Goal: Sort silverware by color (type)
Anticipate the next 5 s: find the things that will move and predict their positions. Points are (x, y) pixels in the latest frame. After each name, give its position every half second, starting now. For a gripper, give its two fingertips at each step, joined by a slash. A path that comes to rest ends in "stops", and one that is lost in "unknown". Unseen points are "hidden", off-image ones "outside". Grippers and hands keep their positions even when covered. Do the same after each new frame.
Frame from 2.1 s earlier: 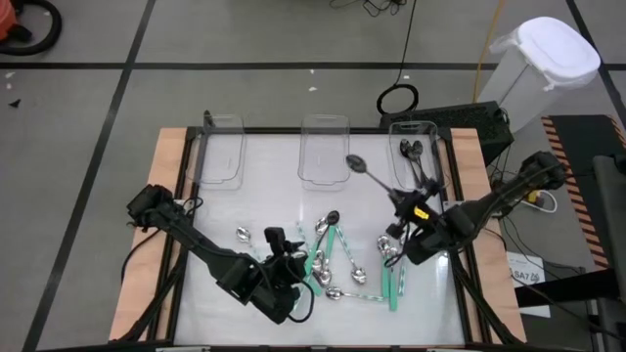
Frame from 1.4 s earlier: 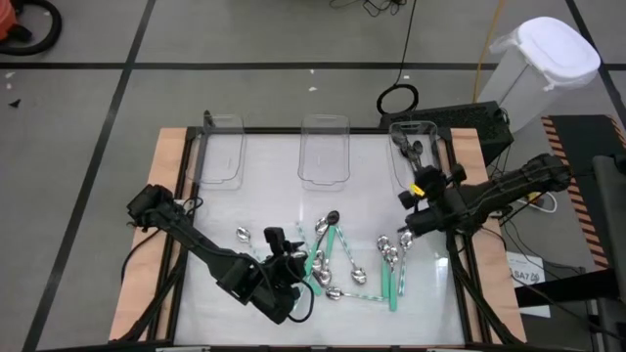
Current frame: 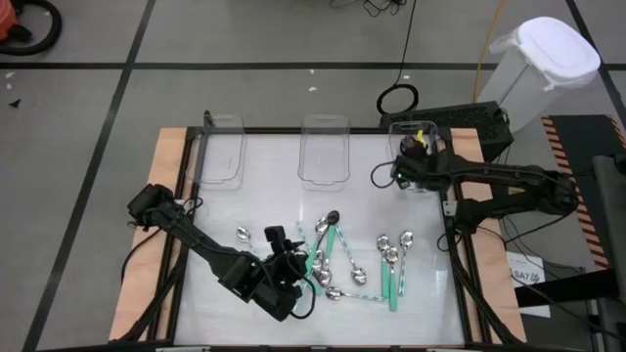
robot's left gripper: (305, 241)/(308, 254) (305, 241)/(308, 254) (305, 241)/(308, 254) (305, 242)/(308, 255) (308, 241)/(311, 253) (309, 254)/(311, 267) (304, 245)/(305, 258) (284, 233)/(288, 244) (281, 243)/(284, 251) (275, 234)/(278, 243) (282, 239)/(284, 245)
robot's right gripper: (419, 161)/(423, 159) (419, 162)/(424, 160) (418, 162)/(424, 159) (411, 162)/(416, 159) (381, 208)/(383, 202) (359, 249)/(360, 242) (356, 265)/(355, 258) (360, 273)/(359, 266) (367, 282)/(366, 275) stops

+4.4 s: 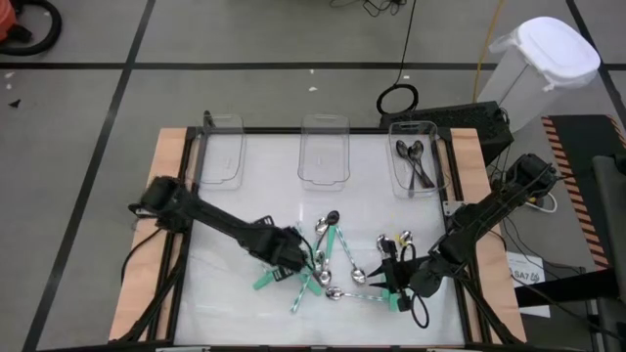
dark metal spoon: (308, 266) (308, 266) (308, 266) (308, 266) (308, 266) (308, 266) (309, 267) (309, 268) (311, 257) (314, 239) (321, 239)
green-handled spoon: (329, 255) (329, 255) (329, 255) (329, 255) (329, 255) (329, 255) (329, 255) (330, 254) (336, 252) (345, 249) (347, 248)
green-handled spoon: (315, 246) (315, 246) (315, 246) (315, 246) (315, 246) (316, 246) (317, 246) (317, 246) (322, 241) (330, 232) (332, 229)
green-handled spoon: (280, 271) (280, 271) (280, 271) (280, 271) (280, 271) (281, 271) (282, 271) (284, 272) (290, 267) (299, 260) (300, 258)
green-and-white patterned spoon: (307, 282) (307, 282) (307, 282) (307, 282) (307, 282) (307, 281) (307, 281) (307, 281) (323, 266) (351, 241) (356, 232)
robot's left gripper: (277, 241)/(280, 249) (283, 237)/(285, 243) (281, 244)/(285, 251) (281, 242)/(287, 249) (285, 239)/(291, 246) (289, 242)/(295, 250) (289, 248)/(293, 254) (291, 251)/(291, 251) (296, 245)/(296, 246) (297, 227)/(297, 228) (300, 229)/(301, 230)
robot's right gripper: (369, 285)/(368, 278) (369, 282)/(367, 276) (366, 278)/(364, 271) (362, 273)/(362, 266) (362, 272)/(361, 265) stops

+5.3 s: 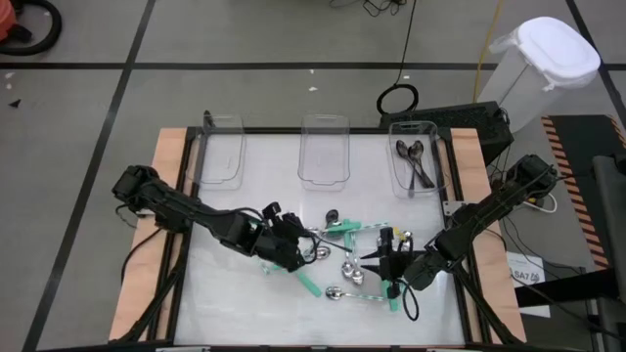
dark metal spoon: (325, 241) (329, 248) (340, 259) (344, 255) (344, 255) (344, 257) (344, 259) (344, 259) (344, 257) (345, 247) (352, 227)
robot's left gripper: (304, 231)/(305, 232) (310, 237)/(310, 237) (320, 247)/(320, 247) (321, 242)/(321, 243) (321, 242)/(321, 243) (321, 242)/(321, 243) (319, 246)/(319, 246) (319, 246)/(319, 246) (319, 243)/(320, 243) (317, 225)/(322, 239) (316, 224)/(318, 241)
robot's right gripper: (361, 266)/(360, 259) (366, 279)/(363, 272) (370, 279)/(367, 273) (367, 267)/(365, 268) (363, 270)/(362, 271) (363, 269)/(362, 269) (363, 268)/(362, 268) (363, 268)/(362, 269) (362, 268)/(362, 268) (362, 262)/(362, 262) (371, 238)/(371, 238)

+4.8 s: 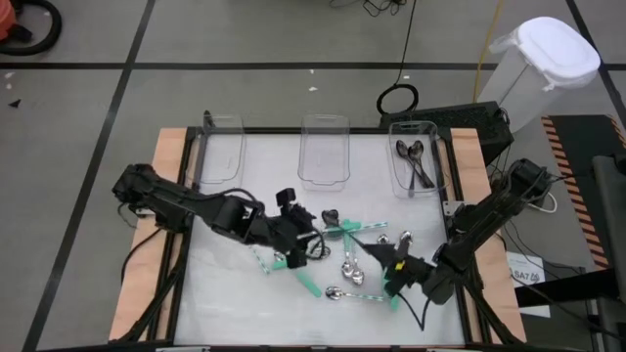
dark metal spoon: (347, 234) (361, 212) (375, 190) (390, 163) (403, 160) (413, 161) (414, 164) stops
robot's left gripper: (317, 218)/(320, 234) (310, 236)/(313, 252) (324, 246)/(326, 258) stops
robot's right gripper: (366, 246)/(366, 246) (380, 226)/(380, 226) (393, 204)/(393, 204) (402, 176)/(402, 176) (409, 164)/(409, 164) (420, 159)/(420, 159) (420, 158)/(420, 158) (415, 158)/(415, 157) (415, 159)/(415, 158) (415, 161)/(417, 156) (416, 160)/(420, 152)

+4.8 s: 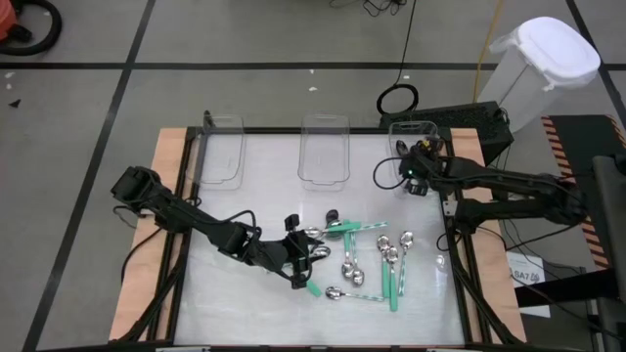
robot's left gripper: (325, 243)/(326, 256) (325, 243)/(326, 255) (323, 240)/(326, 252) (323, 238)/(326, 249) (321, 238)/(324, 249) (321, 237)/(324, 248) (318, 227)/(323, 237) (317, 222)/(322, 230) (317, 218)/(322, 226) (323, 215)/(328, 223) (325, 212)/(330, 220)
robot's right gripper: (416, 161)/(418, 153) (417, 161)/(421, 150) (416, 171)/(423, 158) (410, 173)/(417, 158) (388, 194)/(390, 179) (374, 221)/(374, 206) (363, 250)/(361, 235) (352, 257)/(350, 242) (350, 258)/(348, 243) (353, 266)/(350, 250) (356, 264)/(353, 249)

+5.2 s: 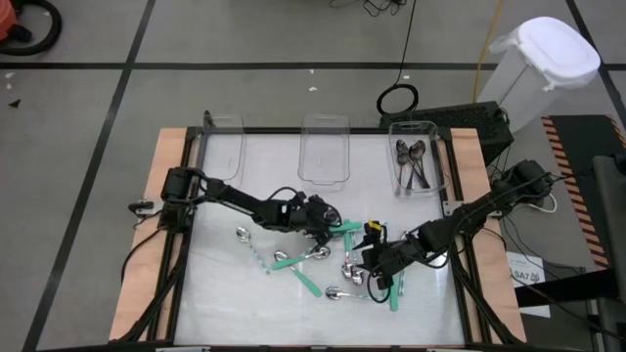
dark metal spoon: (324, 232) (324, 232) (324, 232) (324, 232) (324, 231) (324, 230) (327, 228) (332, 226) (336, 222) (338, 220) (344, 221)
robot's left gripper: (325, 212)/(330, 219) (317, 208)/(323, 216) (319, 211)/(324, 219) (321, 211)/(327, 219) (322, 212)/(328, 219) (322, 210)/(328, 216) (327, 214)/(327, 215) (337, 219)/(337, 219) (344, 219)/(344, 220) (343, 212)/(343, 213) (350, 215)/(350, 216)

